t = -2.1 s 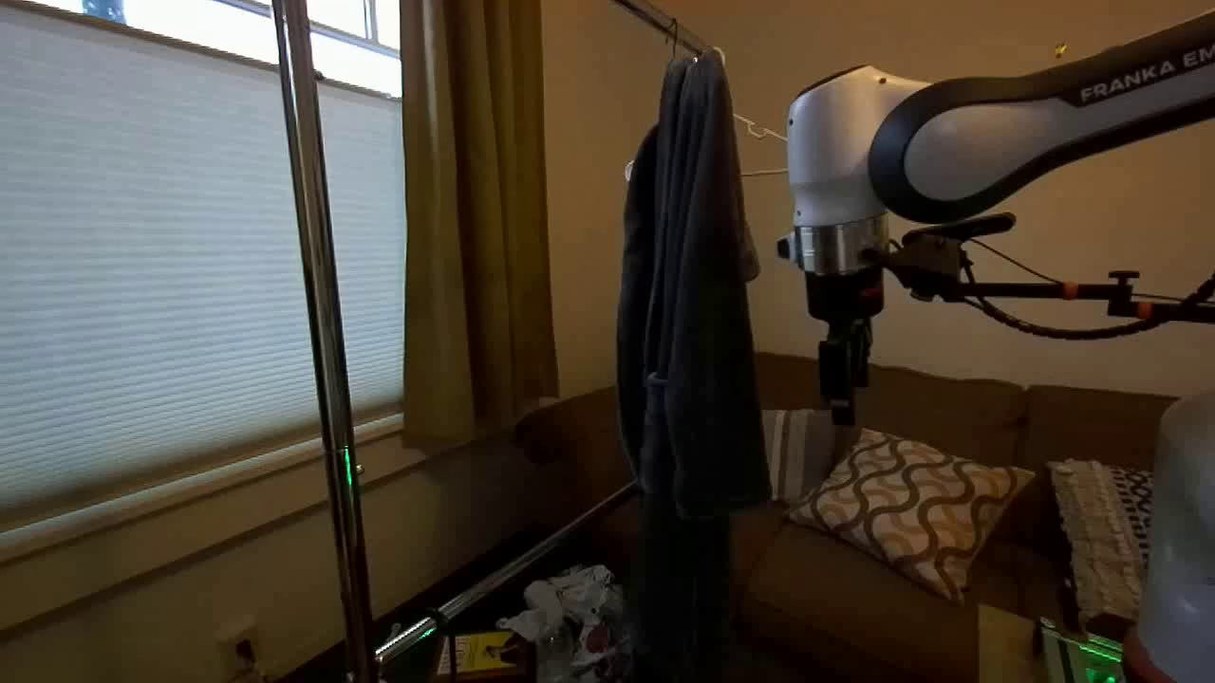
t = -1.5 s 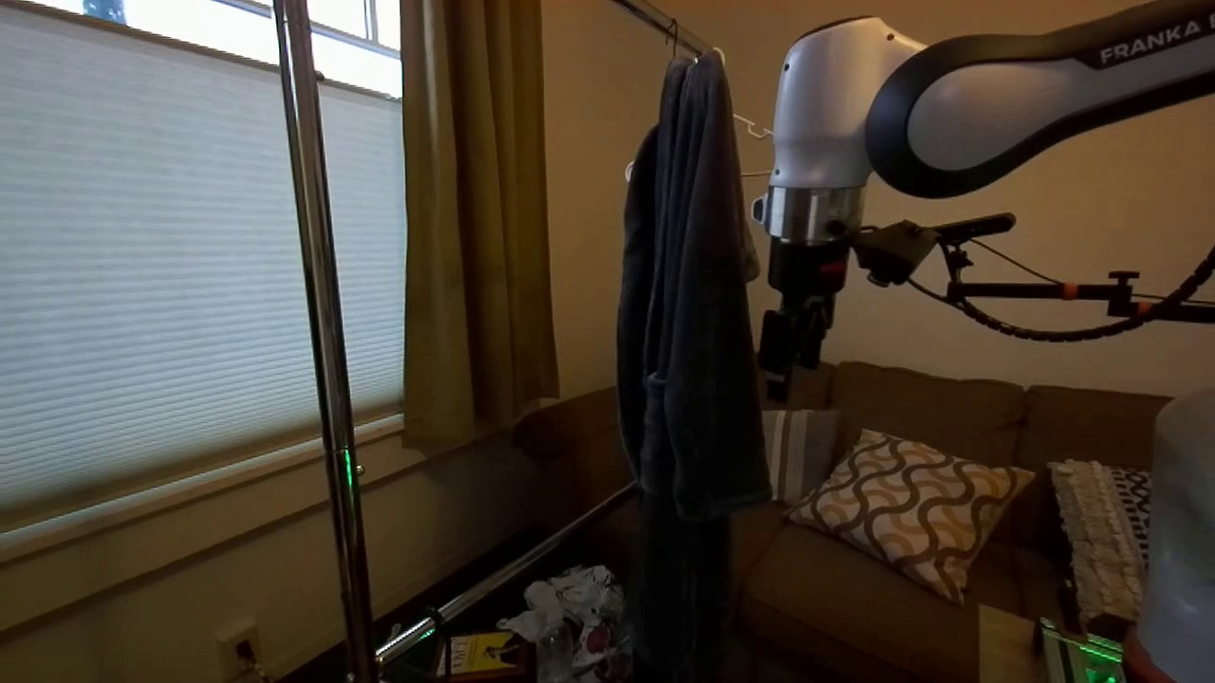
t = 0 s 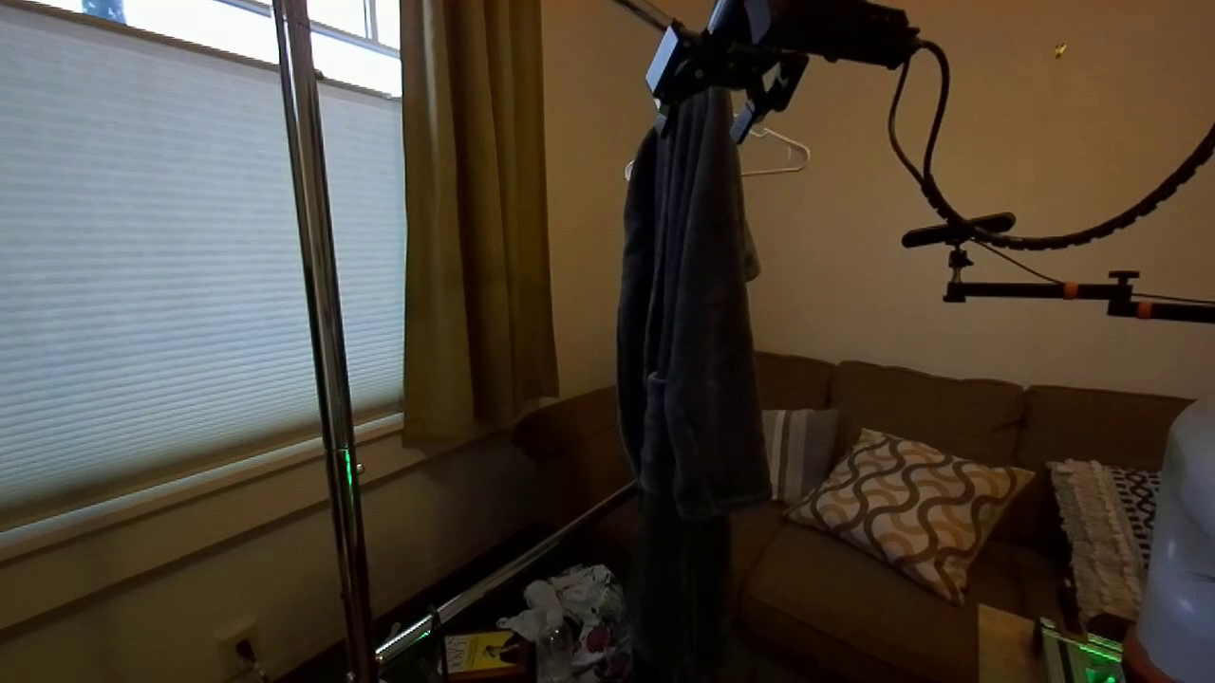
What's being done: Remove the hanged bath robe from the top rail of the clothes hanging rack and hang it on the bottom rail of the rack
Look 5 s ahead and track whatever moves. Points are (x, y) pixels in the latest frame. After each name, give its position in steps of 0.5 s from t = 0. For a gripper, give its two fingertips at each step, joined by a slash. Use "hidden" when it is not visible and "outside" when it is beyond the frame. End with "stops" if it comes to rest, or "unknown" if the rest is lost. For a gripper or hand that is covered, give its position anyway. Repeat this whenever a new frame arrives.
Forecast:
gripper: (733, 138)/(665, 134) (736, 37)/(669, 14) (763, 15)/outside (762, 12)/outside (763, 12)/outside (758, 35)/(693, 23) (740, 59)/(680, 48) (741, 60)/(680, 54) (733, 86)/(703, 86) (719, 97)/(715, 96) (697, 56)/(694, 55)

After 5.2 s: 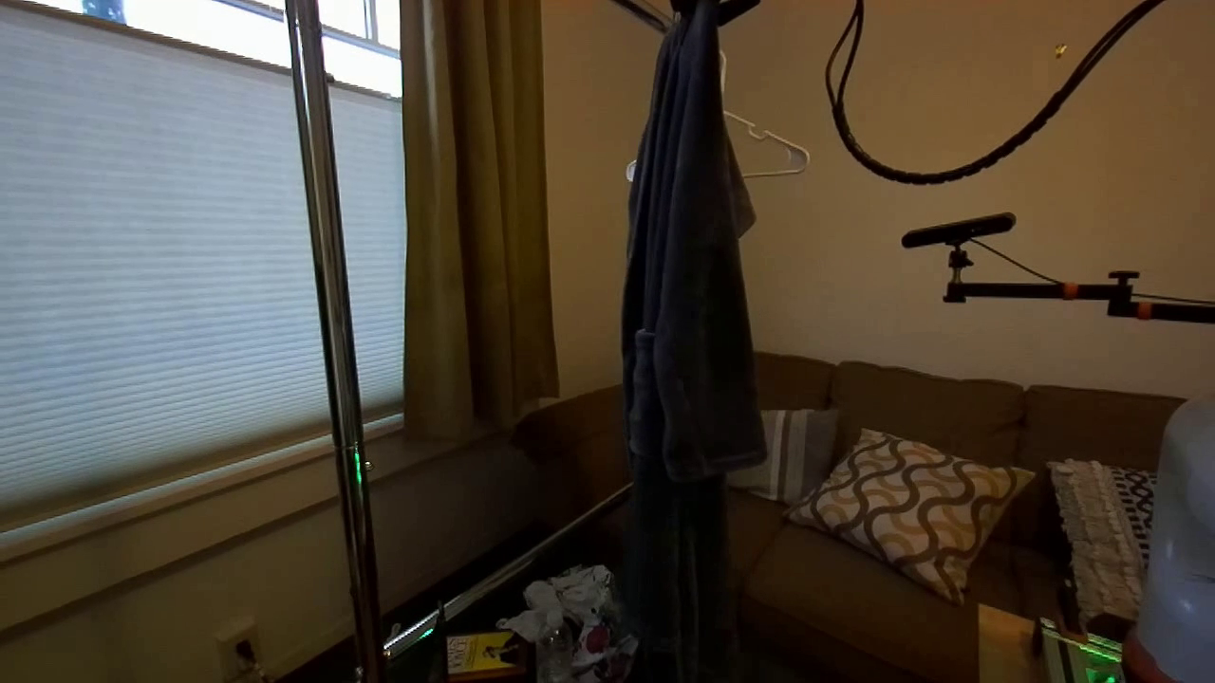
dark blue bath robe: (689, 343) (718, 373) (747, 402) (776, 438) (803, 490) (830, 542) (837, 558) (781, 575) (758, 579) (781, 576) (809, 577)
gripper: (690, 42)/(687, 41) (688, 8)/(685, 6) (743, 38)/(739, 37) (834, 146)/(830, 146) (821, 285)/(817, 285) (842, 391)/(839, 391) (846, 399)/(842, 400) (778, 462)/(775, 463) (765, 467)/(763, 468) (789, 464)/(787, 465) (819, 462)/(817, 463)

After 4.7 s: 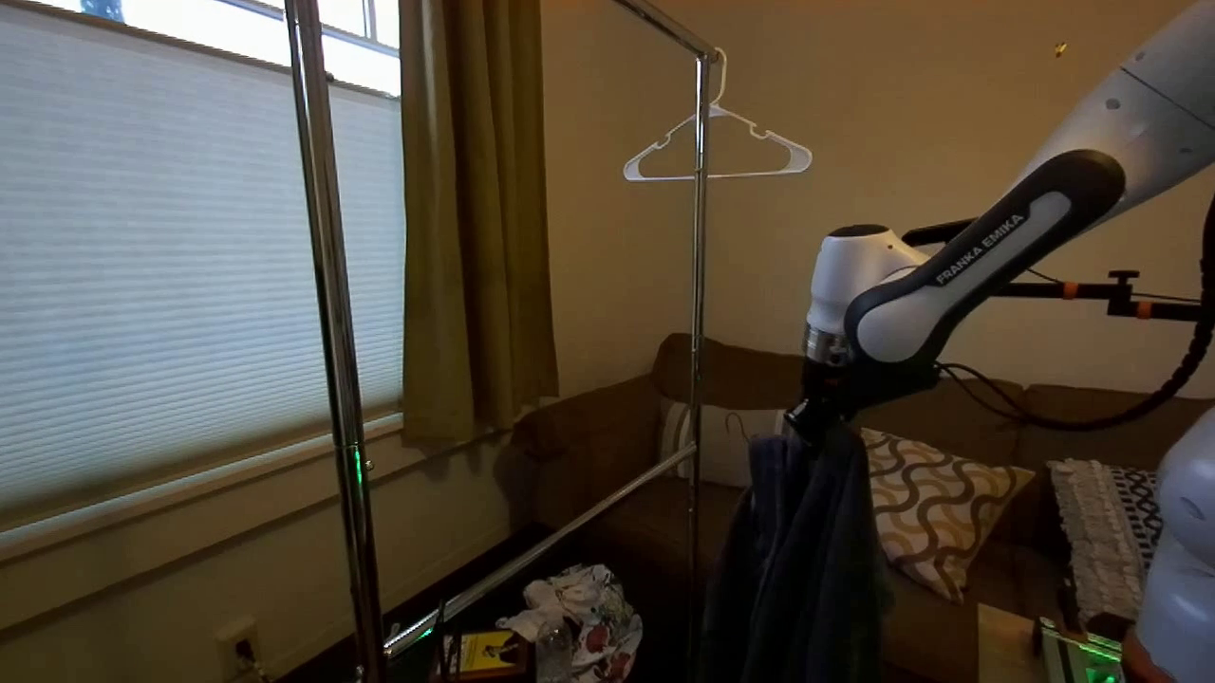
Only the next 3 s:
dark blue bath robe: (797, 575) (805, 578) (800, 578) (794, 574) (779, 578) (758, 595) (742, 607)
gripper: (816, 455)/(814, 456) (817, 474)/(815, 475) (817, 469)/(816, 470) (812, 456)/(811, 457) (786, 453)/(785, 454) (783, 462)/(780, 464) (780, 450)/(765, 464)

